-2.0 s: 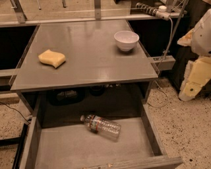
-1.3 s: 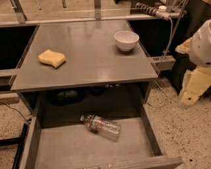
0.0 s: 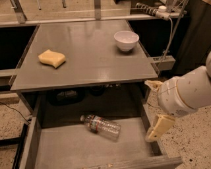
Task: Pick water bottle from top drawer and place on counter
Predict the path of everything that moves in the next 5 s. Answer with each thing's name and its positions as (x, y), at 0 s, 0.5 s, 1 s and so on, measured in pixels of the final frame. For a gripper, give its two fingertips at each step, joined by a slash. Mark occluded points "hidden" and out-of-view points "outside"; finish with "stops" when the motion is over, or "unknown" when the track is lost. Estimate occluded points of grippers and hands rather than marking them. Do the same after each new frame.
robot gripper with yellow fingers: (148, 140)/(145, 83) (137, 138)/(137, 86) (126, 136)/(129, 90) (120, 139)/(126, 97) (114, 142)/(123, 103) (108, 145)/(118, 105) (105, 148)/(115, 107) (105, 148)/(115, 109) (105, 149)/(116, 111) (105, 140)/(111, 117) (105, 135)/(109, 119)

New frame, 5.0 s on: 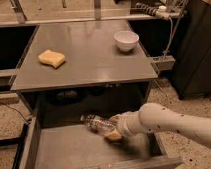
clear plastic water bottle: (102, 125) (101, 125) (101, 125) (101, 121) (103, 114) (111, 99) (119, 83) (116, 76) (110, 66) (107, 60) (104, 53)
robot gripper with yellow fingers: (105, 135)/(109, 119) (105, 135)/(109, 120) (105, 135)/(109, 120) (107, 132)/(111, 116) (111, 126)/(114, 108) (118, 111)/(122, 93) (127, 94)/(131, 76) (124, 88)/(127, 69) (118, 77)/(121, 60) (114, 70)/(118, 54) (110, 63)/(114, 48)

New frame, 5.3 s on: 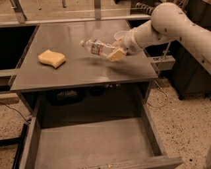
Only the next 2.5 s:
clear plastic water bottle: (101, 49) (101, 49) (101, 49) (101, 50) (102, 51) (103, 53)
robot gripper with yellow fingers: (108, 58)/(112, 45) (107, 58)/(112, 45) (106, 58)/(112, 45) (106, 59)/(113, 44) (106, 64)/(116, 40) (105, 67)/(118, 37)

